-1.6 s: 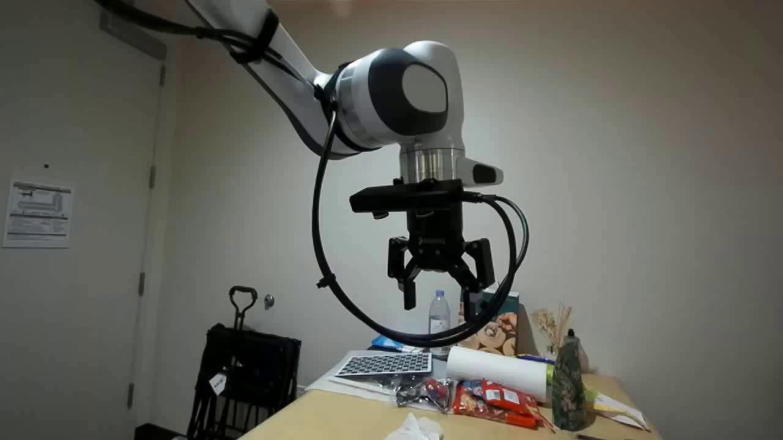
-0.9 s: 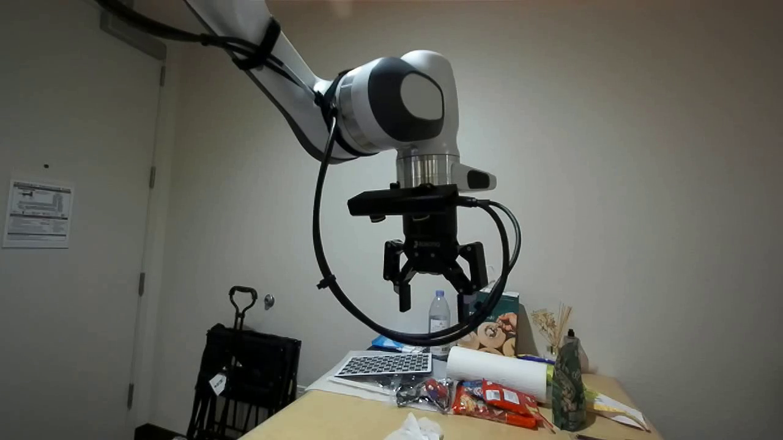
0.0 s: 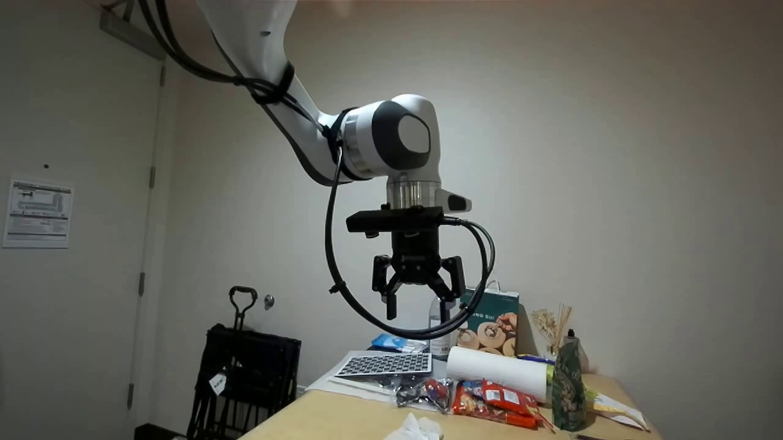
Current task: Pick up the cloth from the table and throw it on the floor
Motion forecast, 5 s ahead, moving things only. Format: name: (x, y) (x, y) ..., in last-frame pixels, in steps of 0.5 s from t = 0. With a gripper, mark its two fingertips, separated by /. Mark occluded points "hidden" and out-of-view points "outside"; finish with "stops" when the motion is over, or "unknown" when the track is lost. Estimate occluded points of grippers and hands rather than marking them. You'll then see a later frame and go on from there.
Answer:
gripper: (444, 325)/(394, 320) (436, 327)/(392, 323) (437, 331)/(395, 328) (432, 367)/(389, 363) (433, 389)/(390, 385) (432, 397)/(391, 392) (432, 419)/(391, 413) (433, 422)/(392, 417) (442, 427)/(403, 424) (436, 437)/(415, 436) outside

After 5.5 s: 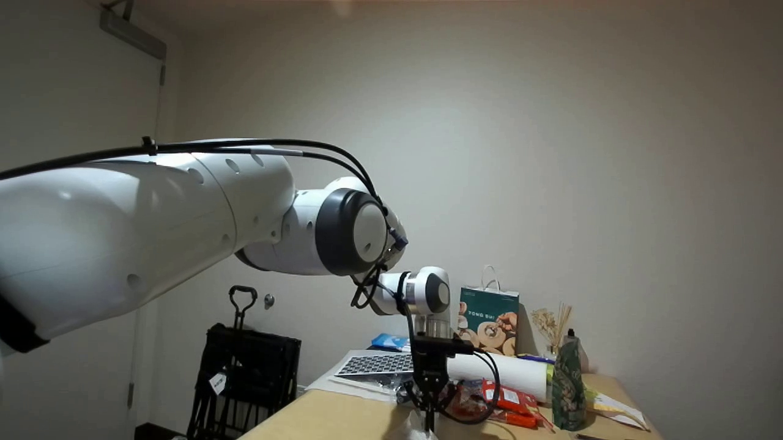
white crumpled cloth: (416, 428) (415, 430) (415, 430) (415, 430) (415, 430) (416, 433) (410, 418) (404, 403) (391, 397) (373, 398) (336, 407)
gripper: (432, 431)/(428, 431) (401, 384)/(399, 384) (406, 388)/(394, 388) (429, 411)/(398, 408) (449, 424)/(411, 420) (439, 433)/(414, 430) (426, 435)/(420, 434) (412, 411)/(411, 411) (384, 381)/(382, 381) (369, 389)/(367, 389) (321, 405)/(319, 406)

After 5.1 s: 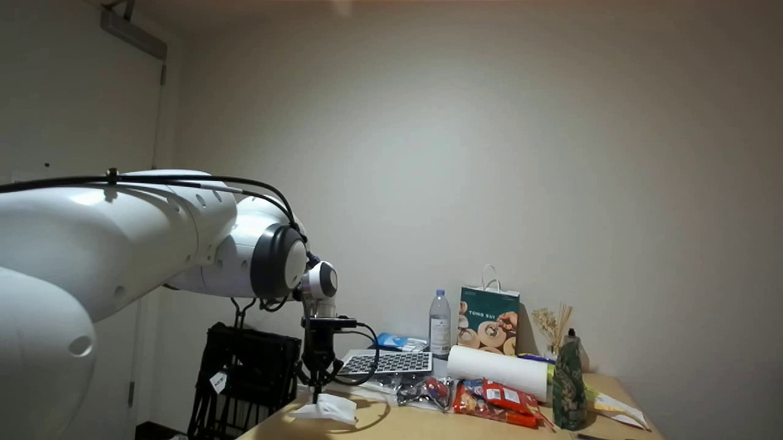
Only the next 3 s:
white crumpled cloth: (325, 409) (309, 406) (292, 402) (276, 402) (267, 409) (267, 409) hidden
gripper: (319, 405)/(317, 405) (319, 403)/(317, 403) (275, 395)/(274, 395) (271, 396)/(270, 396) (256, 408)/(255, 408) (265, 400)/(258, 402) (275, 391)/(254, 398)

